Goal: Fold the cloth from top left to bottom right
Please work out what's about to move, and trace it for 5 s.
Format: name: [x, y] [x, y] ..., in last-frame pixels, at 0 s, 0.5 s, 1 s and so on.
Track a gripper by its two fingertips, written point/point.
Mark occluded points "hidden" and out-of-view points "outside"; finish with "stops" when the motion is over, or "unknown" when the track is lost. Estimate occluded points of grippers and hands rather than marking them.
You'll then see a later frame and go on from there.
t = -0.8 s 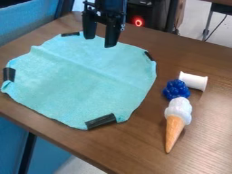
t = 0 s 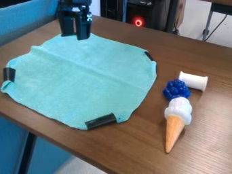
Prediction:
turquoise cloth with black tape: [81, 77] [81, 77] [81, 77] [81, 77] [81, 77] [81, 77] [80, 75] [80, 74] [79, 70] [80, 75] [82, 82]
black robot gripper: [68, 34]/[83, 39] [69, 21]/[75, 25] [68, 12]/[73, 16] [66, 14]/[71, 21] [65, 22]/[71, 34] [66, 26]/[71, 36] [68, 32]/[71, 36] [68, 33]/[70, 35] [66, 17]/[68, 19] [83, 35]/[85, 38] [94, 61]/[96, 64]

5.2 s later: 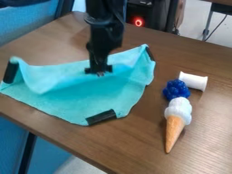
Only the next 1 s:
turquoise cloth with black tape: [83, 85] [86, 89] [86, 90]
black robot gripper: [98, 71]/[100, 74] [105, 95]/[107, 100] [102, 77]/[105, 86]

